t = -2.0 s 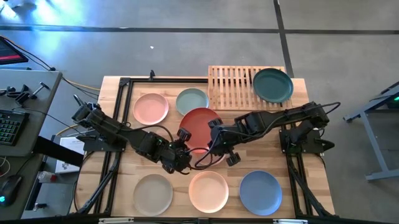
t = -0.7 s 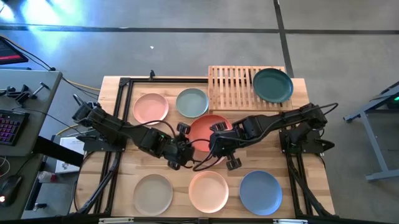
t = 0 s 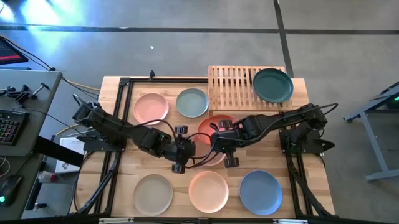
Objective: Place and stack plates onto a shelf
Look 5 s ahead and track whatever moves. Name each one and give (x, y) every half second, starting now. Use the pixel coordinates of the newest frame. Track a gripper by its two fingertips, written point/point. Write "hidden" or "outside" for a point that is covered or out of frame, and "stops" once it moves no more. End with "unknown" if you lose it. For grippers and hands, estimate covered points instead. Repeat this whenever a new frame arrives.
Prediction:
red plate: (218, 131) (231, 136) (247, 123) (257, 94) (269, 75) (280, 80) (278, 81) (275, 83) stops
robot's left gripper: (193, 146)/(192, 151) (187, 147)/(187, 152) (170, 139)/(171, 144) (160, 132)/(161, 137) (154, 126)/(155, 130) (145, 110)/(147, 114) (139, 103)/(142, 107) (140, 100)/(142, 104) stops
robot's right gripper: (220, 148)/(220, 148) (230, 153)/(230, 153) (244, 141)/(244, 141) (252, 109)/(252, 109) (257, 91)/(257, 91) (265, 91)/(265, 91) (263, 89)/(263, 89) (258, 88)/(258, 88) (258, 90)/(258, 90) stops

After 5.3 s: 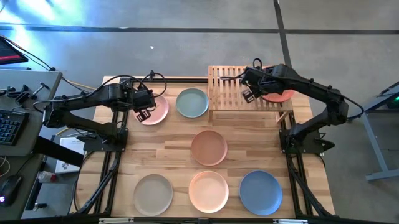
robot's left gripper: (139, 98)/(142, 101) (146, 109)/(148, 113) (152, 117)/(154, 120) (152, 124)/(155, 127) (152, 132)/(154, 135) (153, 139)/(156, 142) (156, 144)/(158, 147) (157, 145)/(159, 148) (157, 145)/(159, 148) (157, 145)/(159, 148) (161, 145)/(164, 148)
robot's right gripper: (256, 89)/(261, 86) (237, 102)/(241, 100) (231, 134)/(234, 130) (241, 162)/(243, 158) (246, 171)/(248, 166) (244, 175)/(243, 169) (243, 177)/(242, 172) (246, 180)/(244, 175) (249, 180)/(247, 175) (252, 178)/(252, 178) (255, 169)/(255, 169)

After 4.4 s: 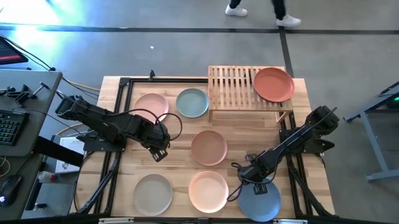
blue plate: (259, 199) (259, 191) (245, 175) (227, 150) (230, 104) (265, 68) (286, 67) (289, 74) (281, 78) (277, 80) (277, 81)
robot's left gripper: (157, 145)/(159, 148) (158, 145)/(161, 147) (174, 147)/(177, 150) (179, 146)/(181, 148) (177, 144)/(179, 147) (175, 128)/(177, 132) (174, 115)/(176, 118) (173, 108)/(175, 111) stops
robot's right gripper: (251, 179)/(251, 178) (255, 171)/(255, 171) (253, 154)/(253, 154) (238, 134)/(238, 134) (245, 88)/(245, 88) (291, 57)/(291, 57) (308, 72)/(308, 72) (303, 87)/(303, 87) (291, 93)/(291, 93) stops

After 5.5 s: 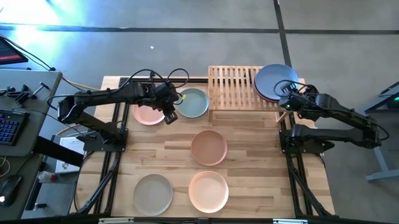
robot's left gripper: (173, 106)/(174, 109) (173, 106)/(174, 109) (173, 106)/(174, 109) (173, 106)/(174, 109) (172, 106)/(174, 110) (161, 118)/(163, 121) (158, 134)/(160, 137) (156, 143)/(158, 146) (158, 127)/(161, 130) (157, 120)/(160, 122) (156, 122)/(158, 125)
robot's right gripper: (288, 93)/(289, 95) (282, 92)/(284, 95) (279, 94)/(281, 96) (283, 93)/(285, 95) (281, 94)/(283, 96) (254, 92)/(256, 92) (235, 112)/(236, 111) (227, 129)/(228, 127) (228, 148)/(228, 146) stops

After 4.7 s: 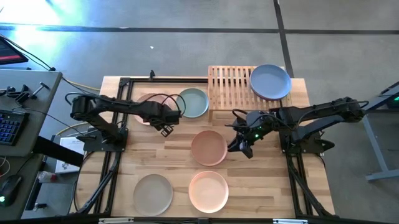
light pink plate: (151, 109) (151, 109) (150, 109) (148, 110) (146, 112) (157, 106) (172, 99) (185, 93) (193, 100) (196, 102) (197, 101)
robot's left gripper: (157, 121)/(159, 123) (155, 121)/(157, 124) (155, 122)/(157, 125) (156, 125)/(156, 125) (151, 127)/(151, 127) (161, 120)/(161, 120) (170, 116)/(170, 116) (175, 112)/(175, 112) (181, 117)/(181, 118) (183, 117)/(183, 118) (185, 115)/(185, 116)
robot's right gripper: (228, 151)/(228, 148) (228, 151)/(228, 148) (228, 151)/(228, 148) (228, 150)/(228, 148) (223, 139)/(224, 137) (215, 118)/(215, 116) (216, 88)/(216, 86) (224, 73)/(226, 71) (220, 87)/(223, 85) (216, 94)/(219, 93) (216, 95)/(219, 94)

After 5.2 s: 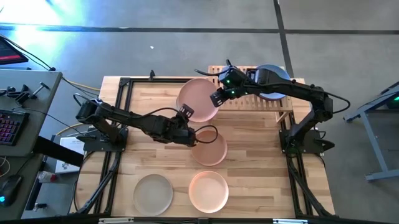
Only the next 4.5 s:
light pink plate: (198, 100) (200, 101) (201, 103) (213, 93) (236, 80) (259, 75) (270, 76) (276, 76) (274, 77) (273, 78)
robot's left gripper: (187, 115)/(187, 116) (188, 116)/(187, 116) (189, 116)/(188, 118) (188, 115)/(188, 118) (173, 106)/(173, 110) (156, 91)/(157, 95) (146, 82)/(148, 85) stops
robot's right gripper: (216, 95)/(219, 93) (219, 94)/(219, 94) (219, 95)/(219, 95) (230, 86)/(230, 86) (255, 74)/(255, 74) (281, 76)/(281, 76) (290, 85)/(290, 85) (293, 88)/(293, 88) (287, 91)/(287, 91) (287, 90)/(287, 91)

